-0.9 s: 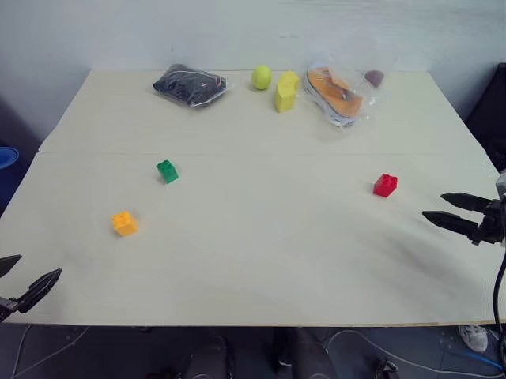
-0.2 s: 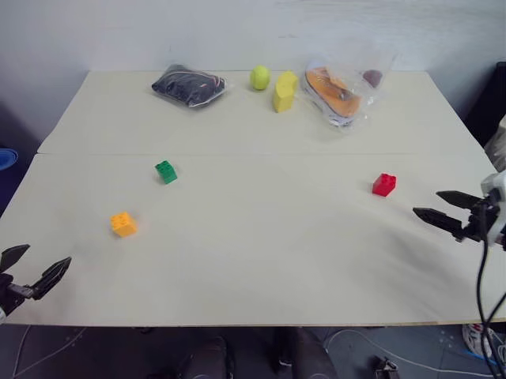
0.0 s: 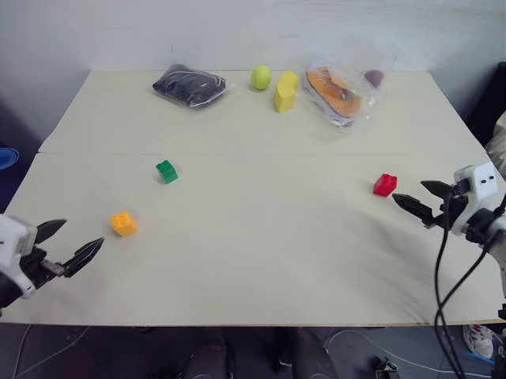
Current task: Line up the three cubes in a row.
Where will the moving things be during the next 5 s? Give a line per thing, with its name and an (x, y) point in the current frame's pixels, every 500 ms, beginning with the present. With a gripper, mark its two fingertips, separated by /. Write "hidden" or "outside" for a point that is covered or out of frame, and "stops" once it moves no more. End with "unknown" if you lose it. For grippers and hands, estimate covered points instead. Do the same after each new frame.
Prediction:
red cube: (385, 185) (381, 182) (380, 179) (340, 220) (305, 248) (294, 253) (294, 254) (301, 255) stops
green cube: (167, 171) (162, 172) (158, 173) (159, 173) (161, 173) (162, 172) (160, 173) (169, 171) (165, 171) (174, 182) (201, 211)
orange cube: (124, 223) (119, 226) (115, 228) (115, 228) (118, 226) (119, 226) (117, 226) (127, 222) (123, 223) (123, 223) (128, 222)
left gripper: (67, 220)/(104, 238) (198, 174)/(215, 216) (211, 174)/(226, 220) (216, 197)/(224, 244) (221, 218)/(223, 266) (205, 225)/(210, 270) (120, 228)/(146, 259) (66, 216)/(98, 240) (128, 176)/(151, 197) (169, 176)/(183, 193) (198, 203)/(203, 220)
right gripper: (420, 182)/(392, 194) (398, 178)/(370, 182) (392, 177)/(368, 184) (336, 216)/(328, 230) (293, 243)/(294, 262) (285, 238)/(289, 263) (298, 203)/(303, 241) (300, 179)/(304, 215) (308, 185)/(305, 223) (317, 193)/(312, 232) (326, 212)/(326, 252)

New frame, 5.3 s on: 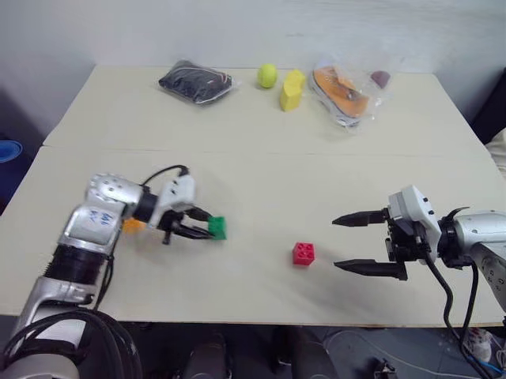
green cube: (217, 228) (246, 242) (248, 247) (250, 253) stops
orange cube: (130, 221) hidden hidden hidden (128, 219) (133, 218) (152, 221) (175, 227) (185, 233) (188, 240) (191, 245)
left gripper: (215, 220)/(215, 236) (234, 227)/(235, 250) (222, 225)/(225, 255) (211, 223)/(215, 261) (157, 220)/(173, 246) (119, 216)/(143, 230) (148, 218)/(163, 233) (181, 222)/(186, 239) (197, 227)/(195, 246) (202, 234)/(197, 256) (205, 237)/(196, 268)
right gripper: (331, 223)/(334, 264) (335, 225)/(337, 265) (335, 222)/(337, 263) (334, 220)/(337, 260) (325, 214)/(329, 255) (317, 210)/(322, 250) (321, 215)/(325, 255) (327, 221)/(330, 261) (331, 226)/(333, 266) stops

